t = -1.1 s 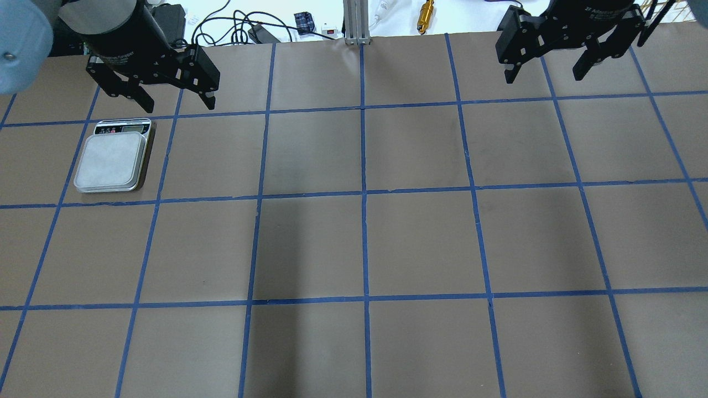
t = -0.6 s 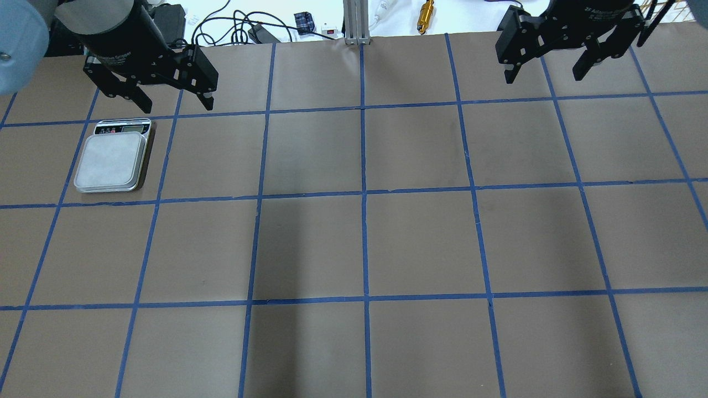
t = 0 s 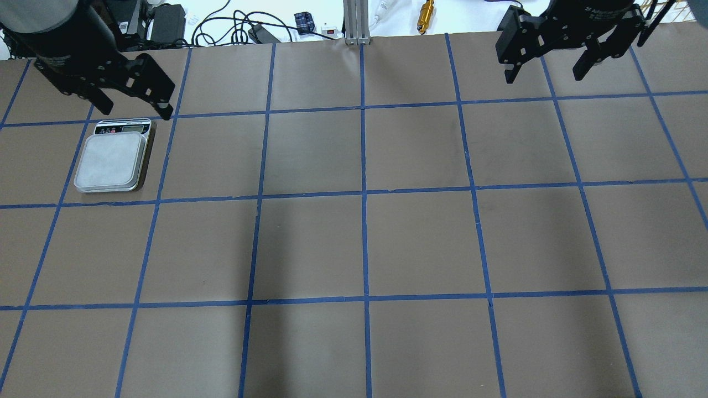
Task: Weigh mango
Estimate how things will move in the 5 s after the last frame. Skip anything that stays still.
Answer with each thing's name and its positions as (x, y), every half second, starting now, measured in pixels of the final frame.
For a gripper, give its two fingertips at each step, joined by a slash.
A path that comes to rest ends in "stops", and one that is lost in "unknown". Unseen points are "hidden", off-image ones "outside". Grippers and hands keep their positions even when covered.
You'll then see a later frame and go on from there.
left gripper: (107, 112)/(167, 117) (0, 117)/(56, 127) outside outside outside outside outside outside outside outside outside

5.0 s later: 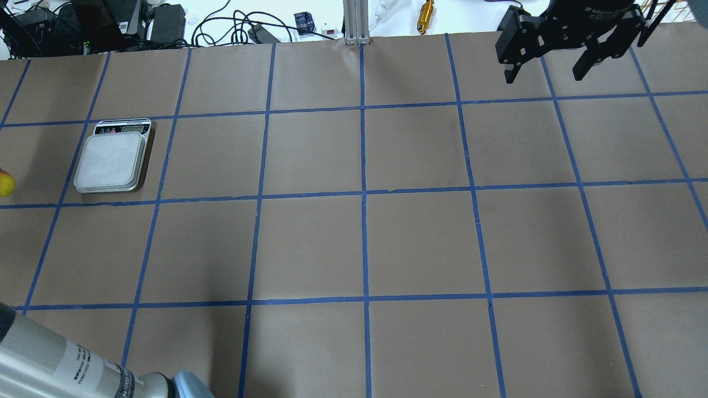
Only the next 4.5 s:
red-yellow mango: (0, 182) (51, 144) (87, 139) (96, 140) stops
left gripper: outside (43, 157)/(54, 130) (80, 153)/(90, 126) (91, 155)/(99, 127) (95, 156)/(102, 126) (86, 153)/(97, 119) (59, 139)/(61, 107) (50, 126)/(39, 93) (87, 120)/(76, 99) (119, 109)/(168, 101)

